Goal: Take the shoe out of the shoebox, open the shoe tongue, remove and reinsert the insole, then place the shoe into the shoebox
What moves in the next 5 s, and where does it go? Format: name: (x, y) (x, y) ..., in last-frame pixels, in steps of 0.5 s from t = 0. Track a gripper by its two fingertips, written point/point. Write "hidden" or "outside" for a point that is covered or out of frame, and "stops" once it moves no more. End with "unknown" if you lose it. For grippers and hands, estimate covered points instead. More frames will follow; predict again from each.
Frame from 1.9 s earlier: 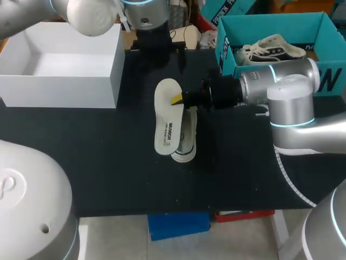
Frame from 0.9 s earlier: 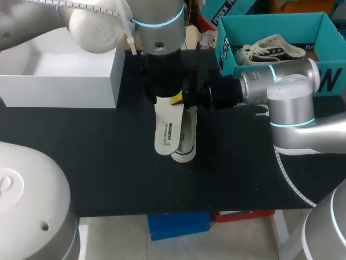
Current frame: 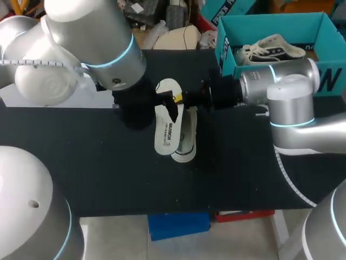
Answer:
white insole with blue underside: (168, 116) (168, 116) (168, 116) (168, 116) (168, 116) (168, 117) (168, 119) (168, 121) (159, 136) (156, 140) (157, 147)
robot's left gripper: (173, 121)/(142, 128) (163, 118)/(137, 127) (156, 114)/(138, 127) (151, 112)/(143, 128) (152, 108)/(153, 125) (164, 111)/(164, 119) (169, 113)/(169, 116) (169, 119)/(168, 120) (161, 135)/(161, 136) (156, 135)/(155, 137) (156, 147)/(155, 149)
robot's right gripper: (170, 103)/(170, 104) (170, 103)/(170, 104) (170, 103)/(170, 104) (170, 103)/(170, 104) (170, 103)/(170, 104) (170, 103)/(170, 104) (170, 103)/(170, 104) (172, 99)/(176, 109) (179, 106)/(192, 119) (182, 107)/(198, 119) (193, 114)/(212, 121)

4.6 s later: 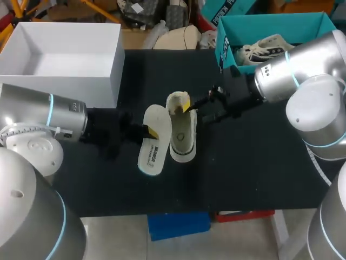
white insole with blue underside: (155, 140) (158, 149) (161, 157) (164, 155) (175, 147) (181, 140) (181, 139) (181, 139) (181, 136) (182, 132) (183, 129)
robot's left gripper: (156, 136)/(155, 137) (157, 149)/(156, 150) (162, 156)/(161, 157) (164, 154)/(163, 155) (177, 147)/(176, 148) (182, 142)/(181, 143) (186, 132)/(180, 139) (182, 139)/(170, 149) (169, 151)/(168, 152) (173, 140)/(172, 140) (177, 133)/(177, 134)
robot's right gripper: (183, 110)/(200, 121) (196, 117)/(216, 124) (212, 131)/(234, 137) (218, 132)/(241, 138) stops

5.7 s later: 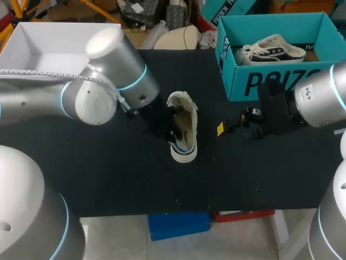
robot's left gripper: (179, 141)/(177, 142) (193, 126)/(175, 139) (184, 123)/(179, 126) (178, 104)/(178, 104) (171, 86)/(171, 86) (181, 95)/(181, 95) (183, 108)/(183, 108) (185, 113)/(185, 113) (172, 108)/(164, 112) (168, 114)/(160, 116) (176, 115)/(167, 117)

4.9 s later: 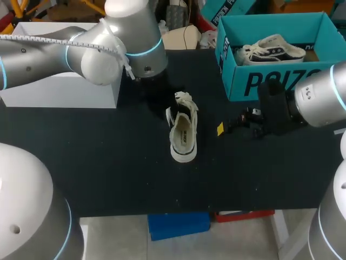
white insole with blue underside: (183, 129) (183, 129) (183, 129) (182, 129) (182, 128) (186, 116) (185, 75) (161, 48) hidden hidden hidden
black and white canvas shoe: (182, 127) (182, 127) (182, 127) (182, 127) (182, 127) (185, 114) (184, 74) (146, 44) (96, 33) (67, 35) (52, 46)
robot's left gripper: (174, 117)/(165, 119) (176, 113)/(167, 116) (171, 120)/(162, 122) (173, 126)/(165, 128) (170, 128)/(170, 128) (175, 114)/(174, 114) (173, 76)/(172, 77) (138, 48)/(137, 49) (91, 41)/(91, 42) (63, 43)/(62, 44) (49, 54)/(49, 55)

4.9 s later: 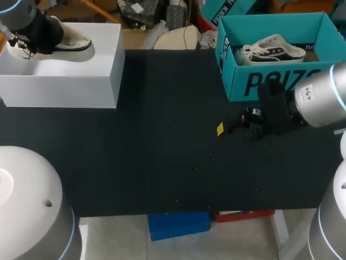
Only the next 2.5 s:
black and white canvas shoe: (51, 44) (55, 54) (58, 64) (59, 78) stops
robot's left gripper: (50, 52)/(50, 52) (53, 64)/(52, 65) (58, 78)/(58, 78) (61, 75)/(59, 81) (67, 49)/(63, 63) (72, 50)/(67, 70)

